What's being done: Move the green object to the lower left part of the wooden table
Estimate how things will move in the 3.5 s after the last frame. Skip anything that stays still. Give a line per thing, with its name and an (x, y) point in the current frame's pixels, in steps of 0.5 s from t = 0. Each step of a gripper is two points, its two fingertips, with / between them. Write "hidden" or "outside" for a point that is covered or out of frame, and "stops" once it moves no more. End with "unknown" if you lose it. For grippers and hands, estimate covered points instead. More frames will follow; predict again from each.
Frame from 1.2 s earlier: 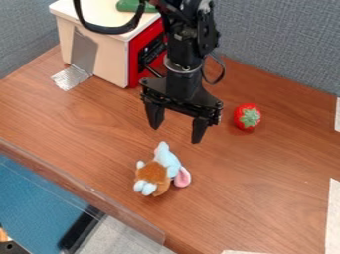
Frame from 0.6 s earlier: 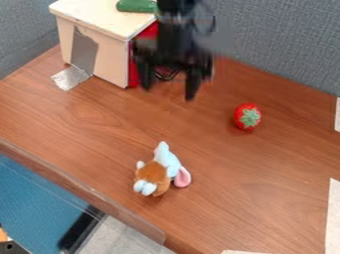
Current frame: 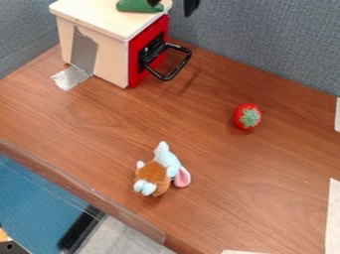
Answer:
green toy cucumber: (140, 5) (140, 5) (138, 5) (137, 7) (137, 25) (132, 51) (112, 93) (91, 134)
black robot gripper: (152, 6)/(188, 16) outside (124, 6)/(152, 19) (128, 10)/(146, 18) (128, 28)/(144, 35) (123, 52)/(140, 60) (101, 91)/(120, 98) (79, 131)/(100, 136)

